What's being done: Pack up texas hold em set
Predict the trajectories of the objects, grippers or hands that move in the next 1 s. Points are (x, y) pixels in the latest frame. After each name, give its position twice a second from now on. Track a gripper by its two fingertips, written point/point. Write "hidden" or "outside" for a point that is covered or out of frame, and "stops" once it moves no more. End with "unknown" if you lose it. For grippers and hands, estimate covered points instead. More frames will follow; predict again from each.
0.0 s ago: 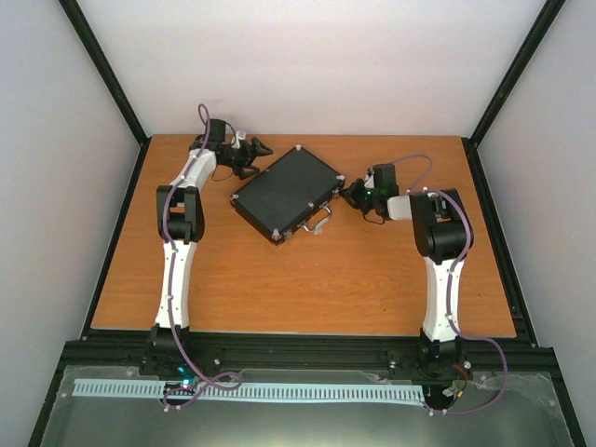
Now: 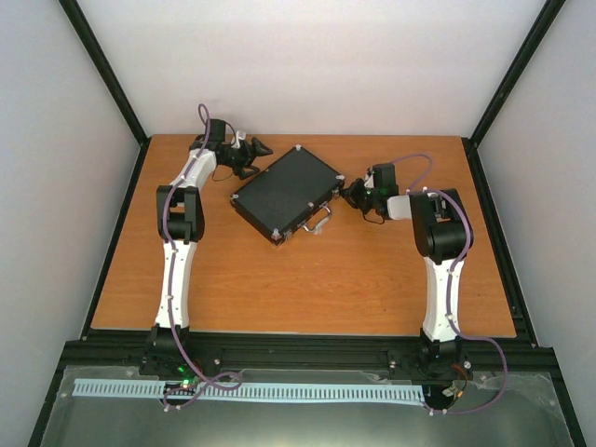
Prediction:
robot's left gripper: (260, 173)/(274, 155) (257, 172)/(271, 154) (216, 173)/(238, 158)
robot's right gripper: (339, 195)/(339, 195) (341, 191)/(353, 202) (354, 186)/(382, 198)

